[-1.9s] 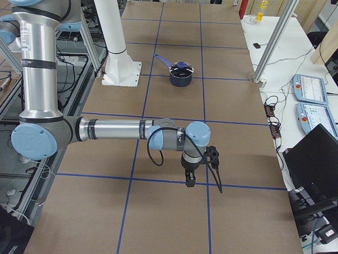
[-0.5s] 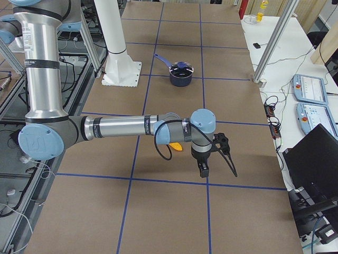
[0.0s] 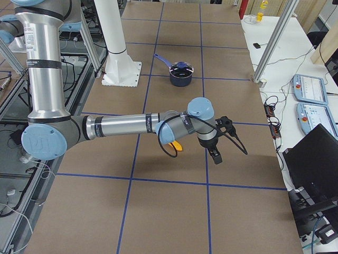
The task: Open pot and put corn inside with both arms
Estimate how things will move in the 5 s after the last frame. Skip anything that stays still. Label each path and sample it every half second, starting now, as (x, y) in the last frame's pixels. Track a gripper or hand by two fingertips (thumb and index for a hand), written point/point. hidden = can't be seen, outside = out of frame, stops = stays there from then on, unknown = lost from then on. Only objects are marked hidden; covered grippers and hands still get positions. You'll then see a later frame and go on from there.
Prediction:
robot's left gripper: outside (201, 0)/(197, 4) (202, 17)/(200, 21) (195, 34)/(194, 39) (186, 47)/(186, 54) (180, 60)/(181, 68) (179, 63)/(179, 71) stops
robot's right gripper: (208, 146)/(217, 162) (208, 142)/(218, 157) (207, 143)/(214, 159) (206, 145)/(212, 161) (205, 145)/(211, 161) stops

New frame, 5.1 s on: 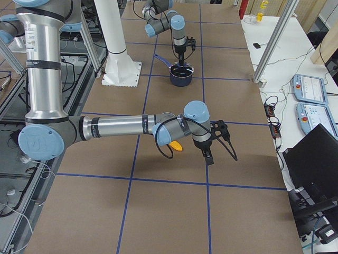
glass lid with blue knob: (181, 68) (183, 56) (185, 44) (183, 37) (181, 30) (180, 27) (180, 28) stops
robot's left gripper: (181, 64)/(181, 70) (183, 57)/(183, 62) (186, 37)/(184, 42) (187, 23)/(184, 27) (181, 22)/(178, 25) (180, 25)/(177, 28) (180, 26)/(177, 29) (181, 27)/(177, 30) (184, 21)/(180, 25) (190, 5)/(185, 10) outside

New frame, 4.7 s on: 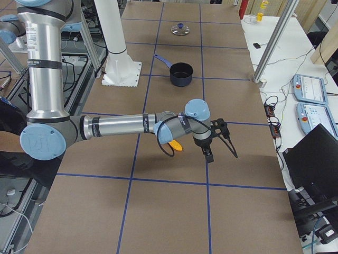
yellow corn cob: (172, 142) (172, 142) (172, 142) (172, 142) (172, 142) (173, 140) (179, 121) (186, 102) (191, 86) (187, 82) (183, 79)
hand on the right: outside outside (51, 155)/(50, 161) (44, 183)/(43, 190) (39, 203)/(38, 210) (43, 190)/(42, 197) (44, 194)/(42, 201) (44, 198)/(42, 205) (45, 197)/(43, 205) (51, 176)/(49, 183) (58, 154)/(56, 160)
robot's right gripper: (203, 145)/(209, 161) (200, 134)/(203, 149) (186, 128)/(184, 142) (180, 130)/(176, 142) (178, 135)/(174, 147) (177, 140)/(173, 150) (177, 135)/(176, 140) (187, 112)/(186, 117) (195, 83)/(194, 88) (190, 70)/(190, 74) (182, 69)/(182, 74)

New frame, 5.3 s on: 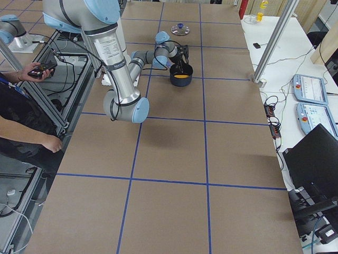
hand on the left: (40, 63)/(52, 70) (41, 65)/(53, 73) (41, 67)/(54, 75) (41, 69)/(52, 77) (41, 69)/(51, 79) outside outside outside outside outside outside
robot's right gripper: (184, 65)/(184, 74) (200, 66)/(200, 77) (217, 85)/(220, 96) (219, 120)/(226, 134) (200, 156)/(205, 173) (193, 162)/(197, 181) (193, 163)/(196, 181) (194, 162)/(197, 180) (195, 160)/(198, 178) (195, 158)/(198, 176) (196, 157)/(199, 176)

